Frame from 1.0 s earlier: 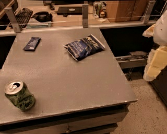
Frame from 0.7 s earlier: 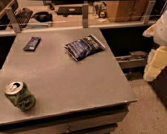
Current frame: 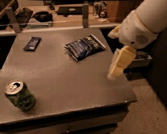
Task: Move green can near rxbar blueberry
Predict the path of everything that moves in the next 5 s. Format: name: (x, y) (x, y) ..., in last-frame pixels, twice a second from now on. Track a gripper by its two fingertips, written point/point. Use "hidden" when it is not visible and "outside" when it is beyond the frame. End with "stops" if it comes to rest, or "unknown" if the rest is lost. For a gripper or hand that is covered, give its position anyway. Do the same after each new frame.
green soda can: (20, 95) (20, 95) (20, 95) (20, 95) (20, 95) (20, 95) (20, 95) (19, 95) (19, 95) (32, 80) (43, 67)
robot gripper with yellow fingers: (111, 78)/(109, 35) (89, 75)/(89, 32) (87, 75)/(87, 31) (67, 83)/(70, 39) (47, 91)/(52, 47) (31, 104)/(35, 60) (19, 114)/(23, 68) (6, 113)/(10, 80) (6, 109)/(13, 81) (21, 91)/(29, 65) (34, 77)/(42, 52)

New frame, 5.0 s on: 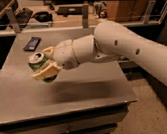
green soda can: (43, 67) (47, 58) (49, 47) (48, 39) (45, 37) (42, 38) (40, 37) (40, 36) stops
robot gripper with yellow fingers: (34, 77)/(42, 52) (38, 66)/(46, 44) (41, 52)/(49, 34) (39, 43)/(47, 28) (37, 40)/(45, 27) (33, 40)/(42, 28) (32, 40)/(41, 28) (32, 41)/(41, 27) (32, 46)/(42, 24) (45, 48)/(55, 23) (64, 52)/(73, 24)

